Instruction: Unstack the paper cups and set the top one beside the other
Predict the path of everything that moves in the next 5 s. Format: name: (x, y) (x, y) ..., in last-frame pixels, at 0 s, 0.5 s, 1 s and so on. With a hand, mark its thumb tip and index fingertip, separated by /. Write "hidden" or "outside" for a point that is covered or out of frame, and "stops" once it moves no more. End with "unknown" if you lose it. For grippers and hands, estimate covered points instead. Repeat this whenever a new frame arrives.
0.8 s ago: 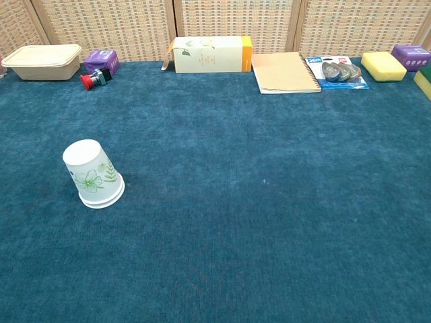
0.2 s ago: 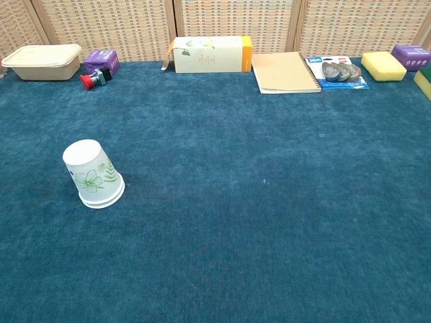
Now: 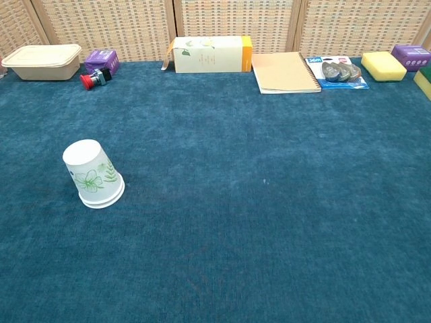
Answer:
paper cup with green flower print: (93, 172) (93, 172) (93, 172) (93, 172) (91, 168) (89, 156) (79, 125) (42, 117) (38, 144) (68, 162) (75, 165)
paper cup with blue flower print: (95, 176) (95, 176) (95, 176) (95, 176) (93, 171) (96, 166) (110, 170) (112, 172) (112, 172) (116, 172) (120, 173)
five-fingered robot hand: outside (30, 157)/(73, 101) (49, 167)/(88, 117) (66, 175)/(96, 136) (68, 169)/(93, 136) (67, 154)/(90, 123) (51, 123)/(74, 90) (16, 114)/(32, 80) (15, 142)/(31, 111) (49, 162)/(67, 133) (58, 164)/(76, 137)

